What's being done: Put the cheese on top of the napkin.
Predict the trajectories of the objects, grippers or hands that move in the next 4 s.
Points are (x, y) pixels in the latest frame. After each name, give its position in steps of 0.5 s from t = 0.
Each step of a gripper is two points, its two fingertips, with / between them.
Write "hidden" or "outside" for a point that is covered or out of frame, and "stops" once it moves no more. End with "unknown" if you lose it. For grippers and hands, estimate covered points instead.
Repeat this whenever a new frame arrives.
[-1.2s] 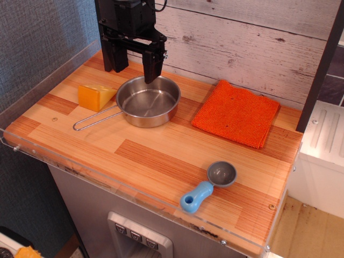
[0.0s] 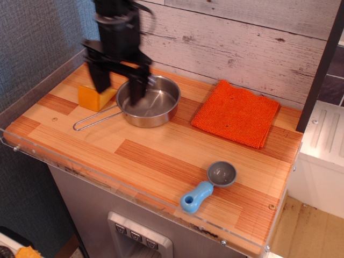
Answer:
yellow cheese wedge: (96, 97) (96, 97) (96, 97) (90, 88) (82, 72) (148, 40) (182, 68) (215, 97) (235, 114)
black robot gripper: (102, 92)/(135, 104) (74, 88)/(106, 99) (69, 92)/(99, 101) (67, 86)/(96, 93) (61, 73)/(89, 80) (127, 41)/(158, 48) (162, 61)/(196, 69) (197, 81)/(234, 90) (218, 92)/(256, 102)

